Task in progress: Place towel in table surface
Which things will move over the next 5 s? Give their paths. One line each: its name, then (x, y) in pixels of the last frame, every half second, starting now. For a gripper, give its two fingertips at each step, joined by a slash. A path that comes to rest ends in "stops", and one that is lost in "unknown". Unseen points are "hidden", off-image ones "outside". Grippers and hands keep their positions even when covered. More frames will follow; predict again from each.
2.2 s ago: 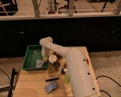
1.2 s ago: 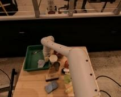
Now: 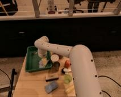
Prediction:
small gray-blue towel: (43, 64) (43, 64) (42, 64) (41, 64) (38, 64) (35, 64) (33, 64) (33, 66) (34, 67) (34, 69) (34, 70)
robot's right gripper: (45, 66)/(39, 57) (44, 67)/(39, 59) (44, 67)/(40, 61) (43, 64)/(43, 63) (41, 62)/(40, 62) (36, 61)/(36, 61) (33, 63)/(33, 63) (34, 67)/(34, 67) (35, 71)/(34, 71) (35, 75)/(35, 74) (36, 75)/(35, 75)

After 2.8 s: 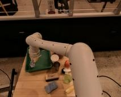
small gray-blue towel: (33, 64) (33, 65) (33, 67) (34, 68) (34, 70) (35, 71) (35, 72) (35, 74) (36, 75) (36, 77) (37, 78)
robot's right gripper: (33, 62)/(33, 62) (35, 66)/(35, 65) (35, 70)/(34, 70) (35, 73)/(35, 73) (36, 75)/(35, 75) (36, 76)/(35, 75) (36, 76)/(35, 76) (36, 77)/(36, 76) (36, 77)/(36, 77) (37, 77)/(35, 77) (38, 78)/(34, 76)

